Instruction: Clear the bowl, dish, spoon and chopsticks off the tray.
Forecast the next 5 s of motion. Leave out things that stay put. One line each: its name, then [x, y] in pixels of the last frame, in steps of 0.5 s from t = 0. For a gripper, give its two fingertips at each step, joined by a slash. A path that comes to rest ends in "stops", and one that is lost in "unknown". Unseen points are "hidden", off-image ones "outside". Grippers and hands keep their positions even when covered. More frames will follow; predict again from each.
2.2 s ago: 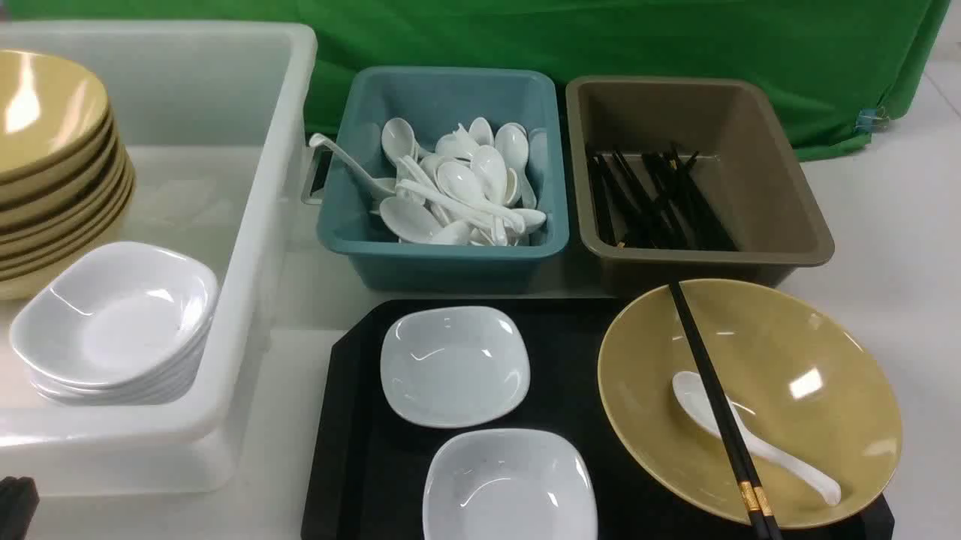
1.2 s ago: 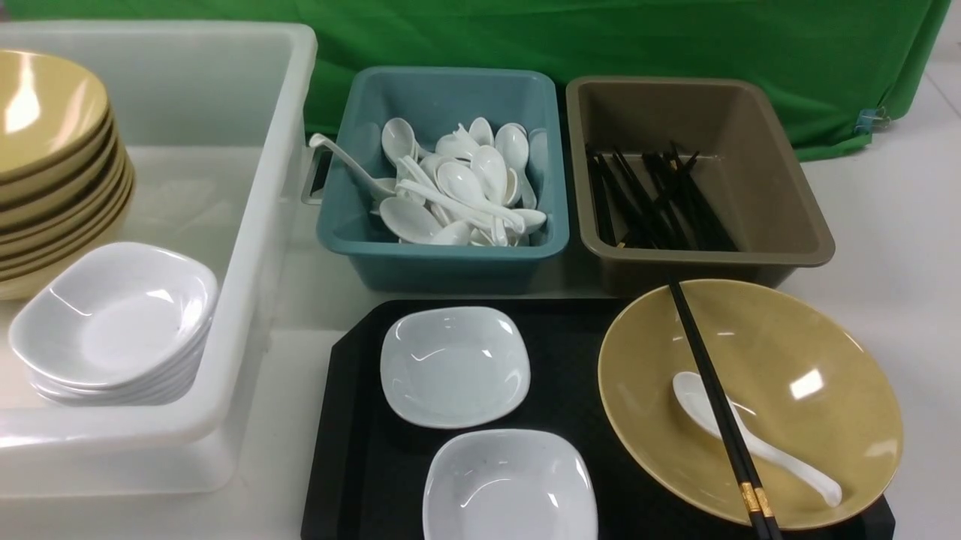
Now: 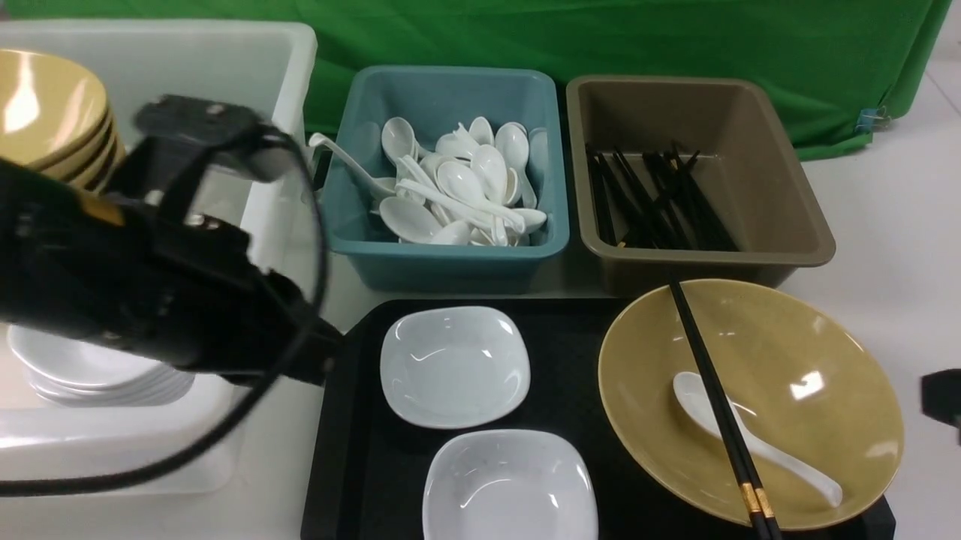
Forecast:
black chopsticks: [725, 415] [725, 415] [742, 418] [736, 324] [713, 165] [704, 129] [703, 174] [703, 201] stops
white soup spoon: [746, 434] [746, 434] [746, 434] [746, 434] [746, 434] [746, 434] [746, 434] [715, 366] [636, 198] [554, 83] [453, 183]
robot's left gripper: [316, 343]/[316, 343] [579, 356]/[580, 357] [586, 359]/[586, 360] [616, 281]/[617, 281] [659, 99]/[660, 99] [598, 172]/[598, 172] [534, 296]/[534, 296] [581, 358]/[582, 359] [541, 301]/[542, 301] [304, 126]/[304, 126] [327, 148]/[328, 148]
robot's right gripper: [925, 373]/[925, 373] [682, 351]/[737, 347] [666, 378]/[679, 377] [677, 272]/[686, 271] [676, 52]/[684, 52] [636, 110]/[672, 108] [714, 215]/[718, 213] [716, 475]/[757, 441] [712, 387]/[720, 382] [484, 87]/[492, 83] [418, 118]/[458, 110]

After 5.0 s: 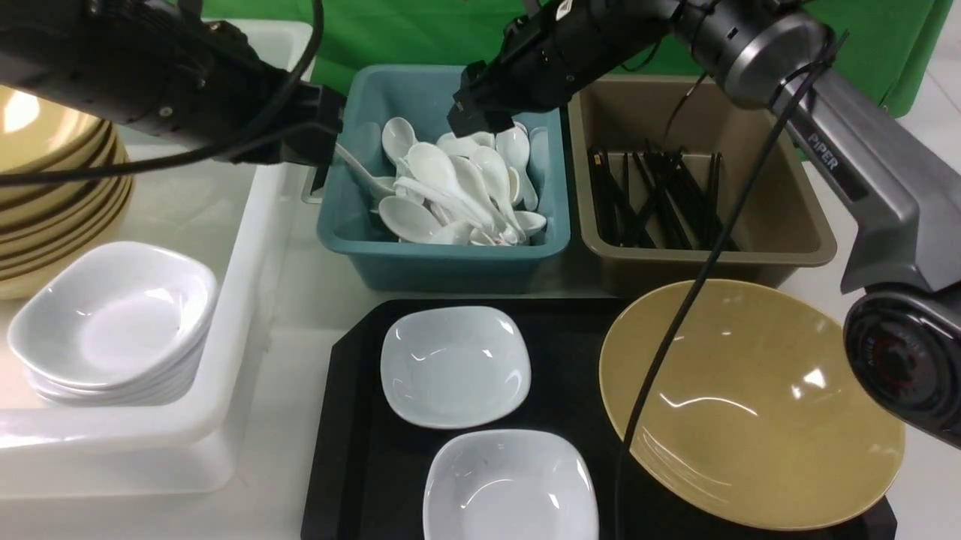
large tan bowl: [751, 403] [751, 403] [751, 403] [753, 409] [663, 282] [315, 51] [1, 30] [3, 95] [1, 106] stops
robot's left gripper: [327, 148]/[328, 148] [506, 281]/[507, 281] [553, 315]/[571, 320] [601, 381]/[662, 400] [605, 292]/[607, 292] outside outside outside outside [371, 352]/[375, 353] [408, 481]/[475, 503]
robot's right gripper: [418, 118]/[458, 110] [603, 32]/[605, 32] [817, 346]/[817, 346] [880, 349]/[881, 349] [870, 276]/[870, 276] [473, 27]/[474, 26] outside outside outside [726, 181]/[728, 180] [703, 337]/[704, 335]

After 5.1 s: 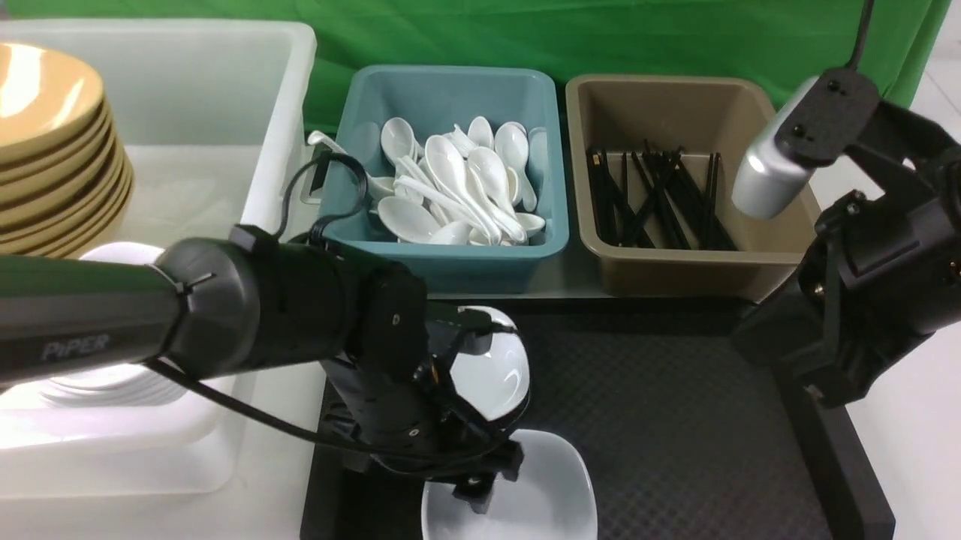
small white dish: [509, 499] [424, 343] [282, 266] [102, 302] [110, 307] stops
small white dish: [455, 366] [455, 366] [455, 366] [455, 366] [455, 366] [455, 366] [455, 366] [456, 359] [397, 257] [173, 212] [109, 293]
robot's left gripper: [415, 486]/[482, 507] [463, 455]/[467, 457] [61, 194]/[63, 194] outside/[14, 302] [4, 159]/[37, 148] [376, 316]/[401, 317] [379, 347]/[431, 351] [406, 367]/[440, 370] [372, 212]/[375, 212] outside outside/[30, 295]
robot's right gripper: [704, 331]/[706, 329] [702, 307]/[704, 305] [442, 127]/[444, 124] [198, 233]/[200, 230] [470, 200]/[472, 197] [623, 266]/[625, 264] [597, 255]/[599, 254] [604, 212]/[606, 210] [556, 111]/[558, 109] [96, 192]/[99, 189] [120, 200]/[123, 197]

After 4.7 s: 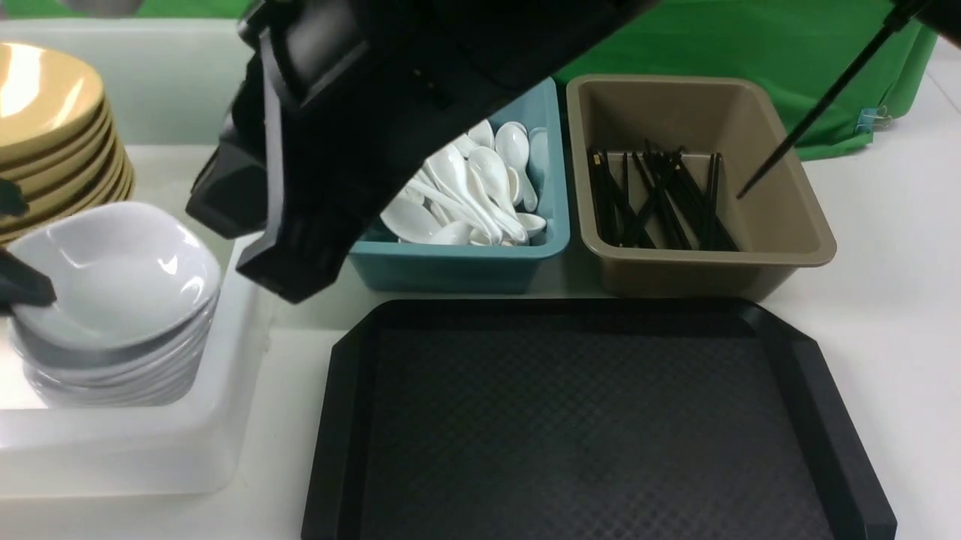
small white dish: [110, 279] [108, 303] stops
robot's left gripper: [24, 298]/[28, 295] outside [23, 184]/[23, 184] [7, 367]/[8, 368] outside outside outside [3, 488]/[5, 488] stops
robot's right gripper: [93, 212]/[96, 208] [244, 151]/[246, 148] outside outside outside outside outside outside outside outside outside

